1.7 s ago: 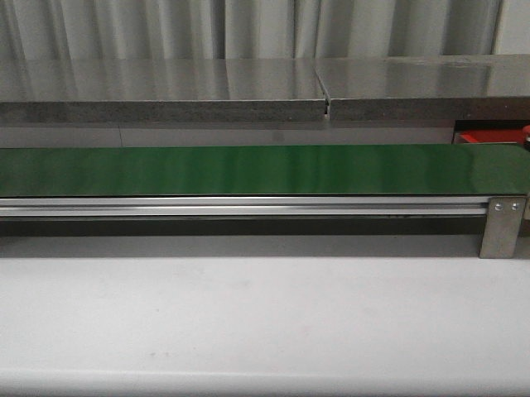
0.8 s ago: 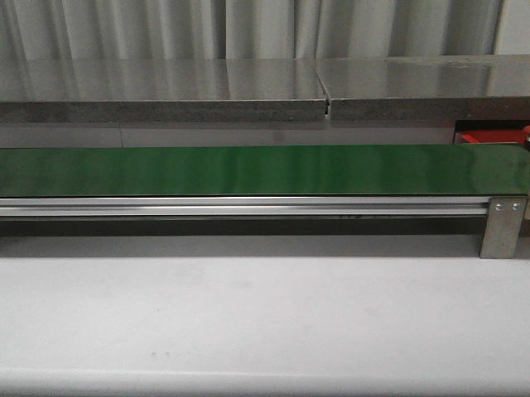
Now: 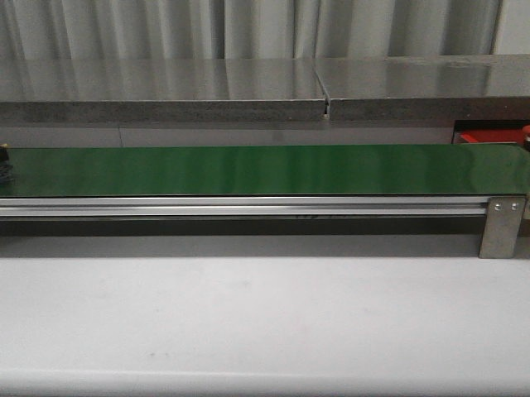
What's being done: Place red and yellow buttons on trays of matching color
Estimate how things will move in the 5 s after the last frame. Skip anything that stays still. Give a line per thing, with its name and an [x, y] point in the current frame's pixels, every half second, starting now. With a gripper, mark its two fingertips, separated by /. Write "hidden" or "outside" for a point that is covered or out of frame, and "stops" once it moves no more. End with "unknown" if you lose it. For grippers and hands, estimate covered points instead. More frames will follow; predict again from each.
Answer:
yellow button: [0, 151] [16, 150] [32, 148] [56, 148] [82, 148] [107, 148] [130, 148] [154, 148] [178, 147] [202, 147] [226, 147]

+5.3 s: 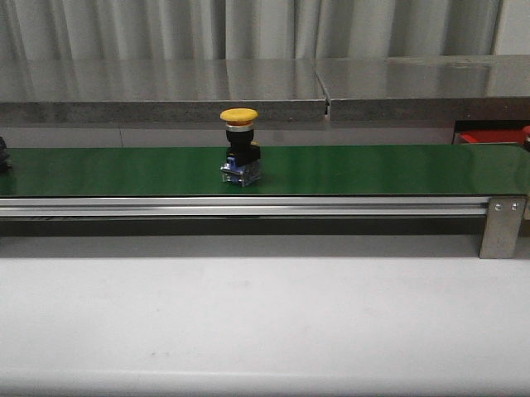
yellow button: [241, 147] [266, 147] [291, 146] [316, 146] [340, 146] [365, 146] [391, 146] [417, 145] [438, 143] [487, 99] hidden
red button: [0, 145] [8, 140] [27, 140] [50, 140] [72, 139] [94, 139] [117, 138] [141, 138] [164, 138] [185, 138] [208, 138]
robot's right gripper: outside outside outside outside outside outside [486, 25]/outside [404, 74]/[462, 75] [415, 129]/[451, 125] [444, 90]/[477, 89] outside

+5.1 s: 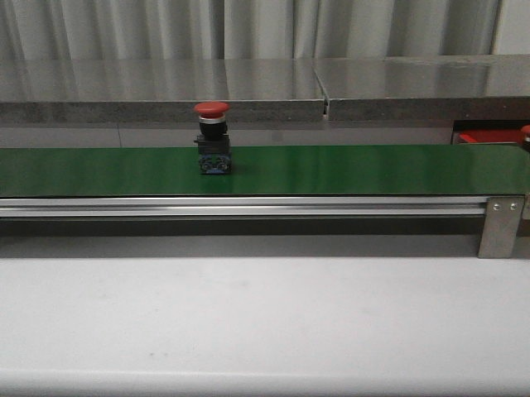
red button: [213, 138] [238, 137] [263, 137] [288, 137] [310, 137] [333, 136] [358, 136] [381, 136] [405, 136] [430, 136] [449, 122]
robot's right gripper: outside outside outside outside outside outside outside [465, 56]/[517, 58] [394, 77]/[441, 79] [405, 132]/[437, 131] [450, 98]/[480, 97]

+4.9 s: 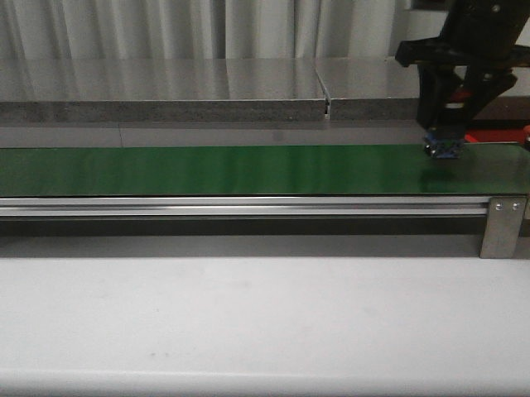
robot's right gripper: [427, 117]/[457, 117] outside outside outside outside outside outside outside outside outside outside

